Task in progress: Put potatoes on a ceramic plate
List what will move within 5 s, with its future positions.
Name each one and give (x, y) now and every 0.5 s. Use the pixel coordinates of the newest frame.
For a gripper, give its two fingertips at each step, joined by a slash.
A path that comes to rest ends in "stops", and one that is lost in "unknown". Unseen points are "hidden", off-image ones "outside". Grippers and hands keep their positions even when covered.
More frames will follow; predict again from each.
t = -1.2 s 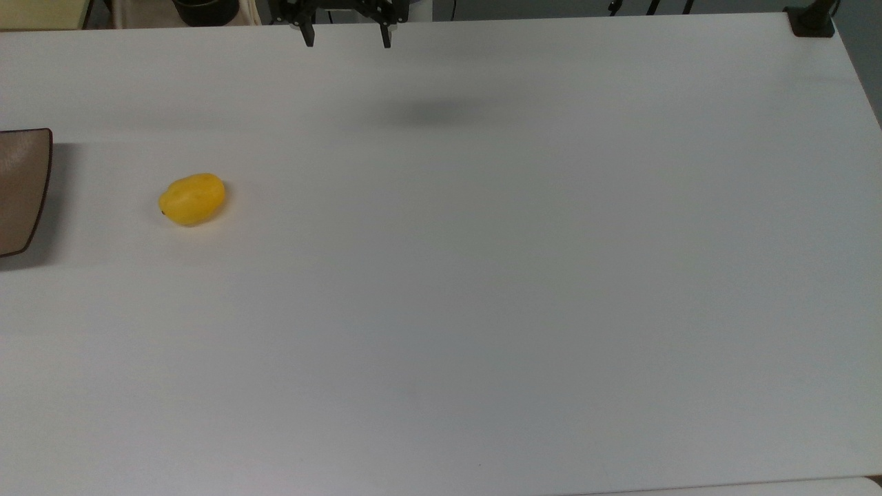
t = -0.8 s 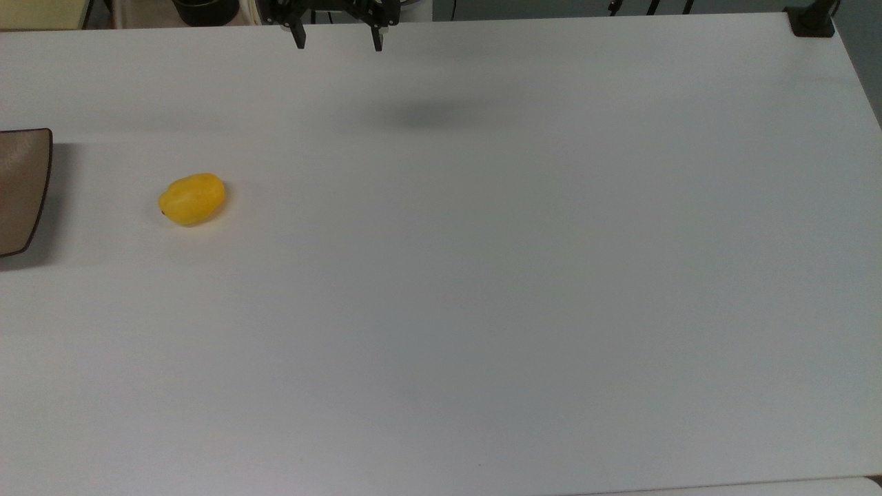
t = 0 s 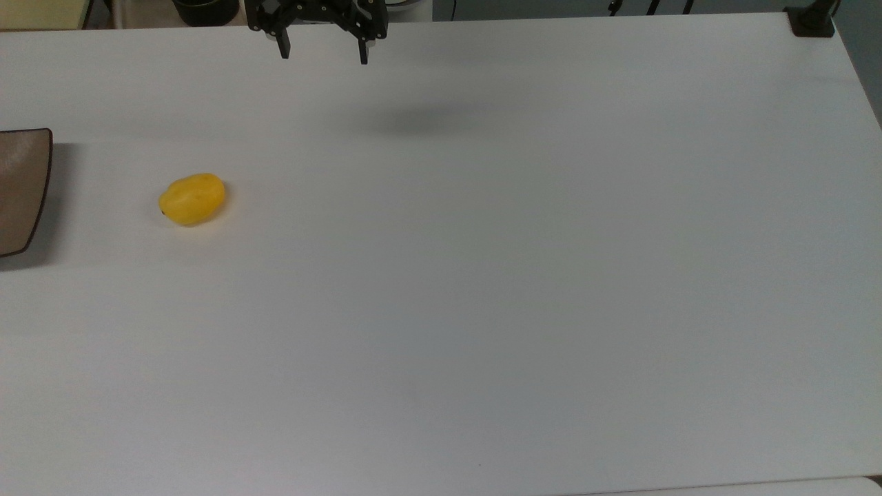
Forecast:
yellow potato: (193, 198) (193, 198) (193, 198) (193, 198) (193, 198) (193, 198) (193, 198) (190, 197) (167, 195) (111, 187) (47, 181)
gripper: (290, 54)/(361, 59) (290, 58)/(360, 64) (242, 68)/(309, 84) (182, 81)/(235, 110) (153, 112)/(181, 151) (162, 143)/(183, 185) (172, 158)/(195, 200) (180, 170)/(204, 210) (175, 181)/(192, 211) (106, 174)/(119, 206) (47, 165)/(54, 198)

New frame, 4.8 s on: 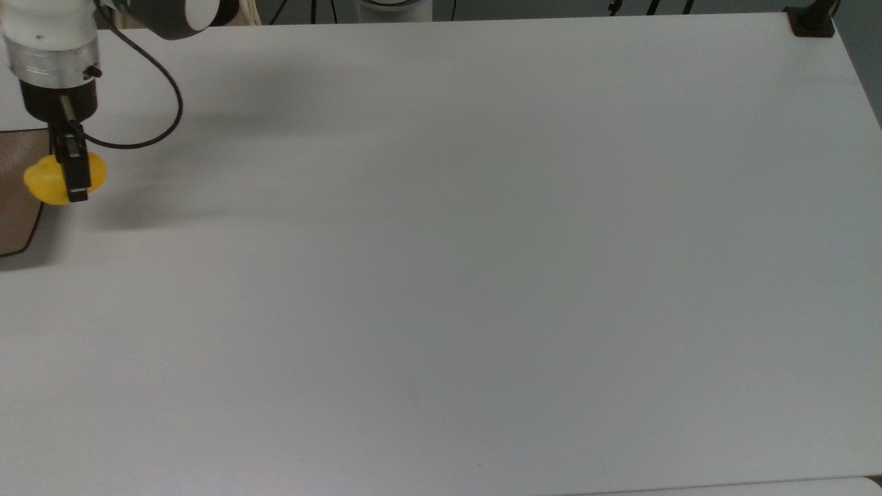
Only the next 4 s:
yellow potato: (65, 178) (17, 187) hidden hidden hidden hidden hidden hidden hidden
gripper: (70, 165)/(80, 197) (17, 172)/(20, 205) (5, 172)/(8, 218) (6, 172)/(10, 219) (67, 137)/(95, 184) (158, 97)/(212, 131) (244, 42)/(307, 67) (298, 11)/(368, 29) (310, 43)/(379, 57)

